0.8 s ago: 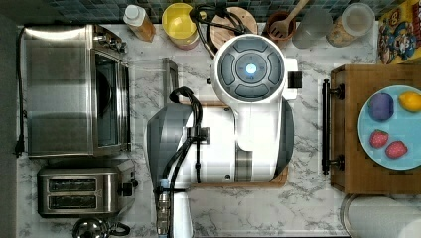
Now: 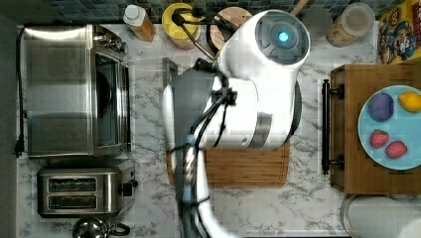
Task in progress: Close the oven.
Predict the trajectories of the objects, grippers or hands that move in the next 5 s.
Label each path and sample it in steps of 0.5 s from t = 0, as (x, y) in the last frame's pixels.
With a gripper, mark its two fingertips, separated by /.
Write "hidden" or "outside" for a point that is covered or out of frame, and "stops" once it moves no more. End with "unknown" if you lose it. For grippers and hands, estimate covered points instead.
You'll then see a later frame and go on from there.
gripper: (219, 85)/(212, 81) (223, 78)/(218, 77) (214, 92)/(210, 91) (213, 84)/(209, 84) (200, 96)/(196, 96) (197, 99)/(193, 99) (186, 100)/(181, 101) (181, 102)/(177, 103) (181, 103)/(177, 103) (181, 104)/(177, 104) (177, 104)/(173, 104)

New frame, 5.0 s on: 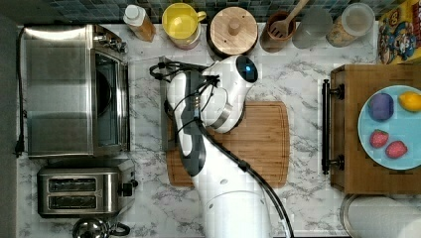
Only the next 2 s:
glass toaster oven door: (151, 105) (145, 103) (129, 103) (117, 103) (111, 103)
gripper: (177, 104)/(173, 104) (158, 101)/(153, 102) (133, 97)/(127, 98) (120, 102)/(114, 102) (95, 100)/(88, 100)

